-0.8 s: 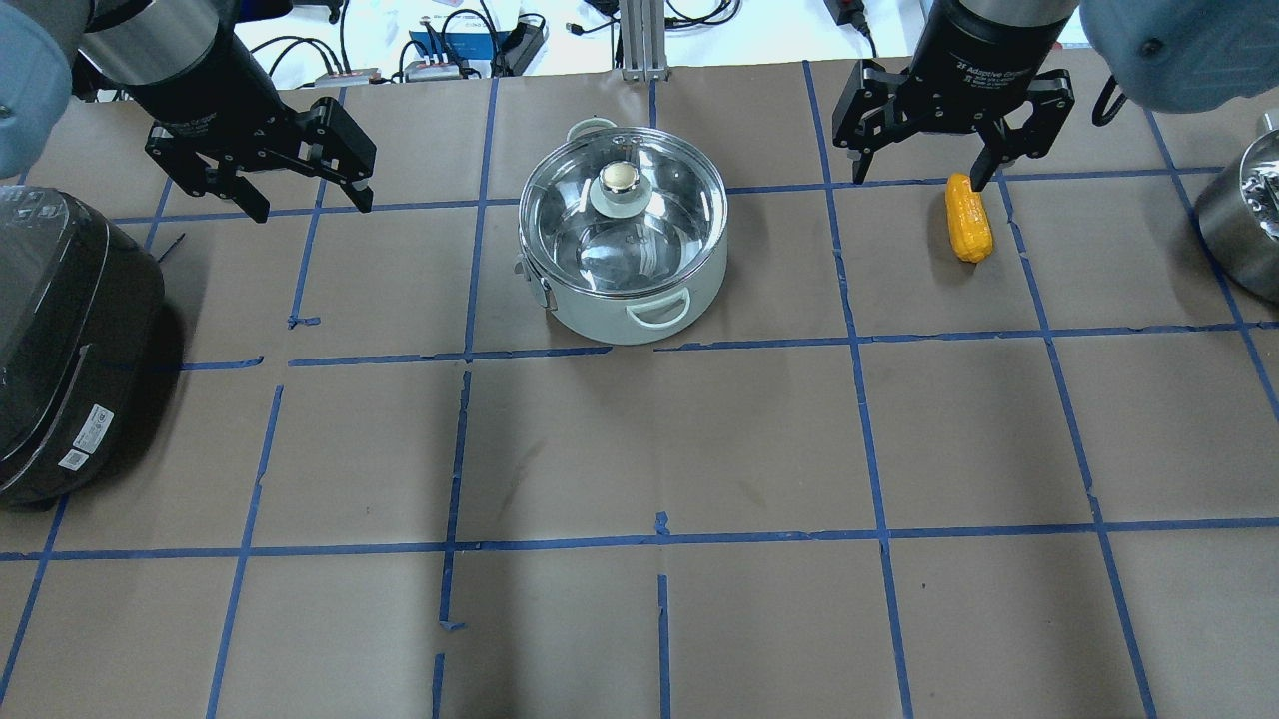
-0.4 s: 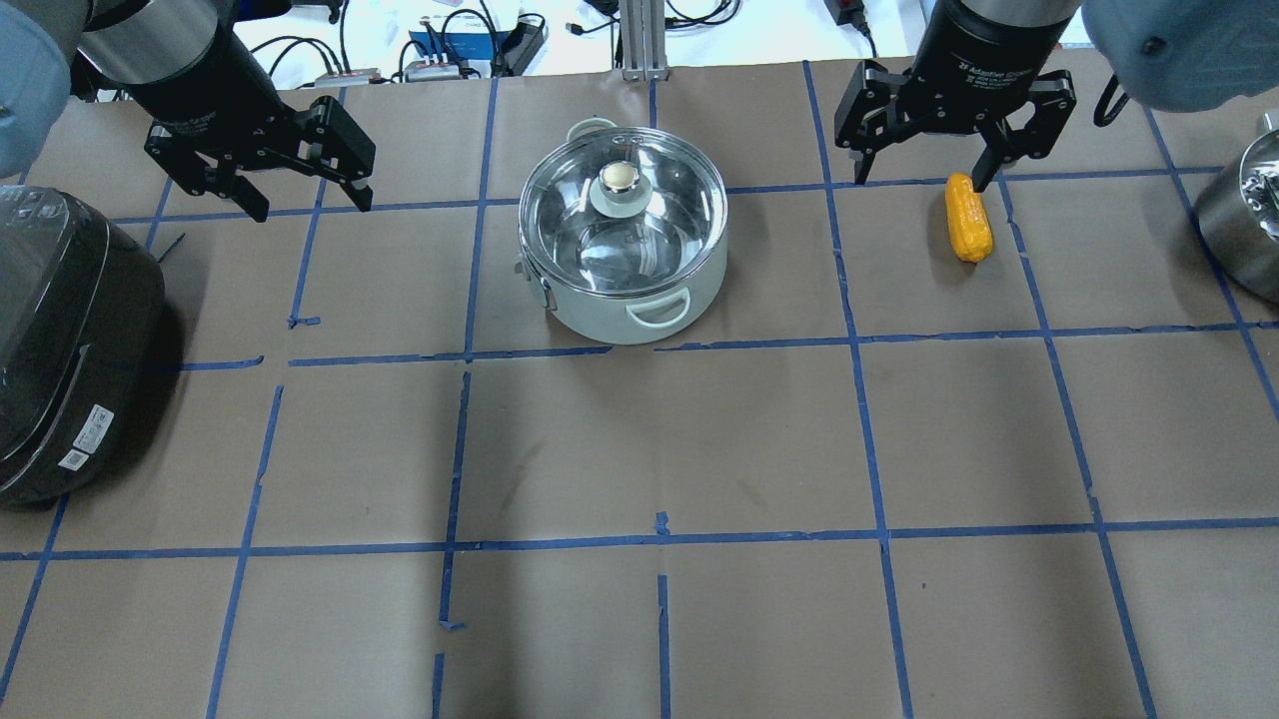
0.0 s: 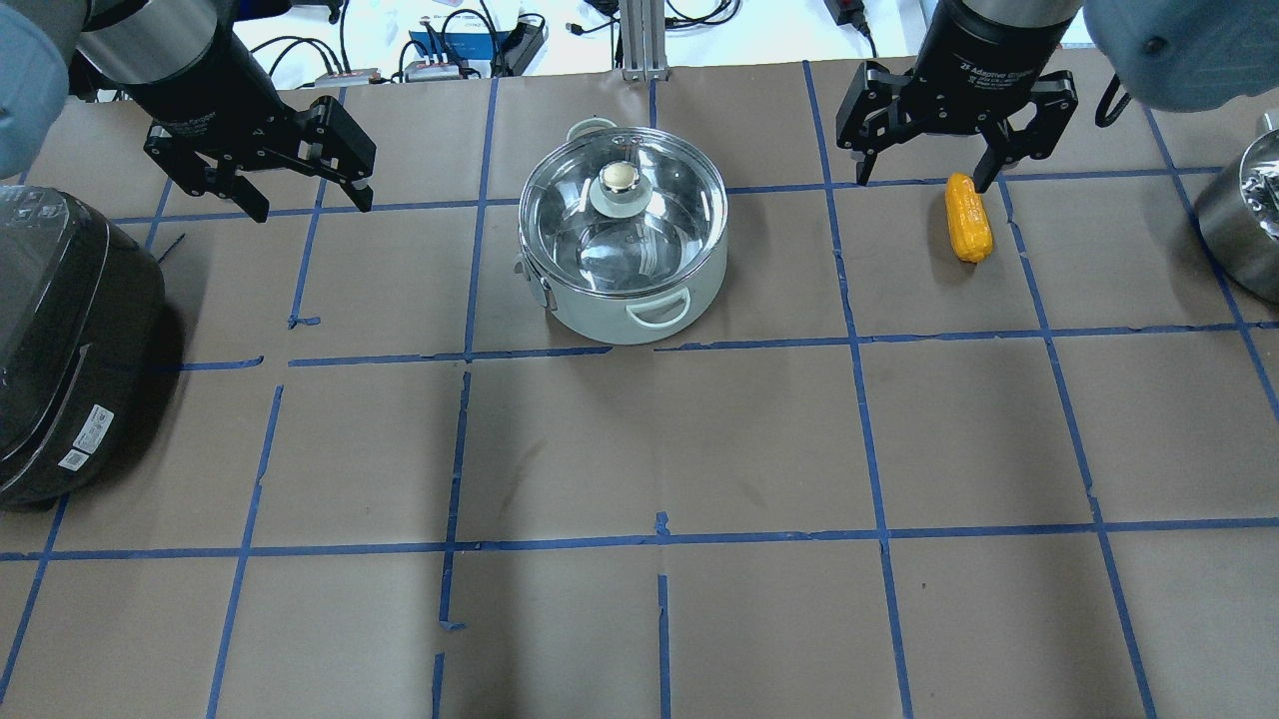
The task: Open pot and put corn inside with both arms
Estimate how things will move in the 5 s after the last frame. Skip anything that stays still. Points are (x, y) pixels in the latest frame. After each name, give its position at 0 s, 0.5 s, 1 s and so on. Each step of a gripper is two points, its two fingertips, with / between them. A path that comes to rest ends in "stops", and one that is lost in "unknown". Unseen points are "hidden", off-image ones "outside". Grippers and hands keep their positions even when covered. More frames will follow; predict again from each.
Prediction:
glass pot lid: (621, 208) (621, 208) (621, 208) (621, 208) (621, 208) (616, 201) (610, 192) (589, 176) (453, 157) (376, 178) (384, 209)
yellow corn cob: (967, 218) (967, 218) (967, 218) (967, 218) (967, 218) (977, 208) (988, 196) (1003, 173) (867, 137) (681, 156) (655, 191)
robot's left gripper: (272, 215)/(366, 205) (319, 188)/(412, 181) (466, 149)/(553, 149) (543, 153)/(623, 151) (581, 176)/(659, 175) (591, 186)/(662, 185) (604, 188)/(646, 188) (561, 147)/(607, 150) (416, 127)/(462, 128) (347, 157)/(387, 157) (349, 204)/(385, 204)
robot's right gripper: (864, 178)/(971, 186) (865, 175)/(972, 182) (898, 149)/(995, 142) (961, 170)/(1037, 166) (952, 198)/(1018, 197) (942, 211)/(1002, 212) (956, 214)/(986, 215) (972, 163)/(1004, 163) (835, 122)/(871, 122) (663, 150)/(697, 149) (621, 204)/(653, 203)

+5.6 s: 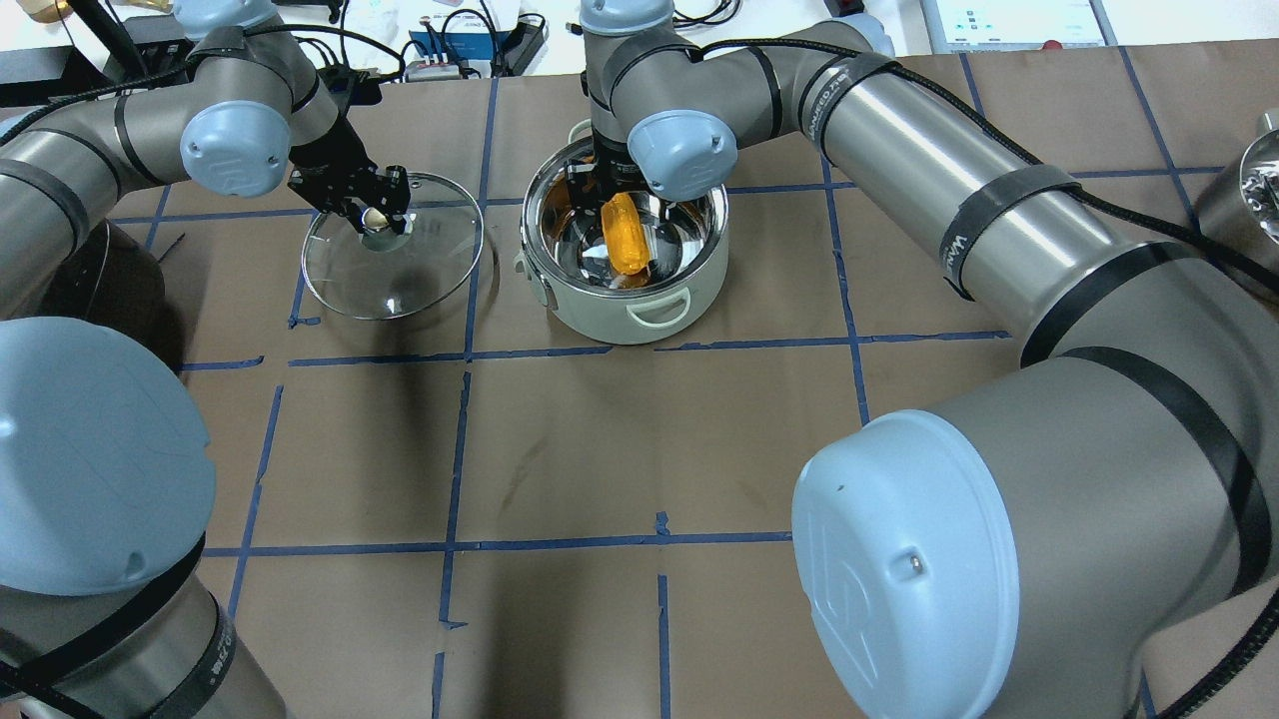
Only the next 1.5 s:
robot's left gripper: (366, 229)/(400, 229) (358, 231)/(410, 232) (321, 194)/(390, 194) (291, 176)/(375, 176)
robot's right gripper: (606, 221)/(658, 217) (614, 153)/(694, 150) (774, 159)/(872, 161) (856, 226)/(954, 233)

